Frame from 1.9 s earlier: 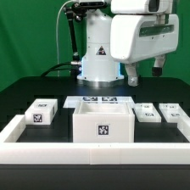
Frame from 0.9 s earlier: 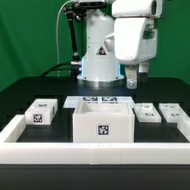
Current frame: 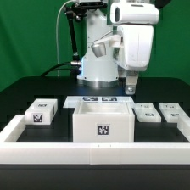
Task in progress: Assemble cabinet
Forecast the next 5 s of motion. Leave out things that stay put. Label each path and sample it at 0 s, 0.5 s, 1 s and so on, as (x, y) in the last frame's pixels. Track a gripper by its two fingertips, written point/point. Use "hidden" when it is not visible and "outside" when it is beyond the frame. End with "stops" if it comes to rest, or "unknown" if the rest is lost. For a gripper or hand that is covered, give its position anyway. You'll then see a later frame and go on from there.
white open cabinet body: (104, 122) (104, 122) (104, 122) (104, 122) (104, 122) (103, 120) (103, 116) (103, 115) (107, 118) (115, 123) (132, 127)
gripper: (128, 93)/(122, 86) (128, 93)/(121, 87) (122, 94)/(117, 87) (120, 100)/(115, 92) (117, 109)/(113, 99) (116, 117)/(115, 106) (117, 111)/(117, 108) (117, 110)/(117, 109) (117, 110)/(116, 110) (131, 118)/(131, 117) (142, 121)/(141, 120)

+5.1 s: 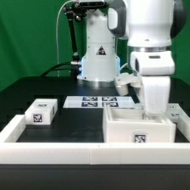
white open cabinet body: (138, 128) (162, 129) (163, 131) stops
gripper: (149, 122)/(149, 121) (171, 121)/(171, 121) (172, 125)/(168, 117) (173, 129)/(165, 113) (170, 111)/(162, 99) (169, 100)/(162, 90) (173, 102)/(167, 92) (176, 112)/(171, 101) (173, 111)/(171, 105) (174, 110)/(174, 109) (173, 107)/(172, 106)

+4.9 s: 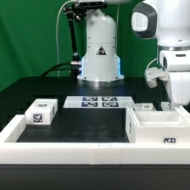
white cabinet door: (175, 112) (169, 104) (165, 100) (163, 100) (162, 99) (163, 101) (163, 100) (163, 99) (164, 101) (164, 103) (165, 104)
gripper: (174, 110)/(174, 109) (166, 96)/(166, 95) (162, 97)/(161, 96) (161, 97)/(161, 96) (161, 96)/(160, 95) (163, 98)/(162, 97) (162, 98)/(162, 97) (162, 96)/(162, 95) (163, 97)/(162, 96) (162, 101)/(162, 100) (162, 101)/(162, 100)

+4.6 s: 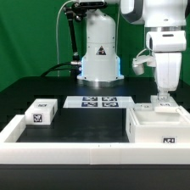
white cabinet door: (164, 104) (165, 105) (166, 106) (167, 108) (172, 115) (175, 118) (175, 117) (172, 115) stops
gripper: (162, 101)/(162, 100) (162, 101)/(162, 100) (165, 103)/(164, 102) (165, 104)/(165, 103) (171, 112)/(170, 111) (174, 115)/(173, 114) (175, 117)/(172, 113) (179, 121)/(168, 109) (179, 121)/(168, 109) (178, 117)/(167, 106) (164, 96)/(156, 88)

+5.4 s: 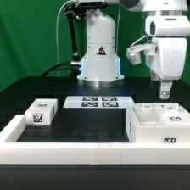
white cabinet door: (148, 113) (148, 113) (148, 113) (148, 113) (148, 113) (148, 113) (147, 113) (147, 108) (145, 100) (138, 92) (137, 96)
gripper: (164, 97)/(156, 89) (155, 93)/(149, 87) (153, 96)/(147, 88) (150, 102)/(145, 93) (149, 110)/(144, 99) (150, 112)/(146, 104) (149, 109)/(149, 108) (149, 109)/(148, 108) (146, 93)/(146, 93) (139, 86)/(138, 86) (139, 93)/(138, 92)

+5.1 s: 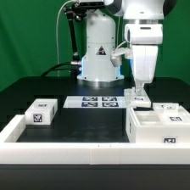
white cabinet door: (137, 98) (139, 101) (140, 102) (140, 102) (140, 102) (140, 101) (140, 101) (139, 100) (140, 101) (141, 103) (141, 103)
gripper: (139, 94)/(139, 93) (141, 97)/(141, 97) (141, 98)/(141, 97) (141, 98)/(141, 97) (139, 98)/(139, 97) (140, 98)/(140, 97) (141, 97)/(141, 96) (141, 97)/(141, 96) (141, 96)/(141, 95) (143, 99)/(142, 98) (141, 99)/(141, 98)

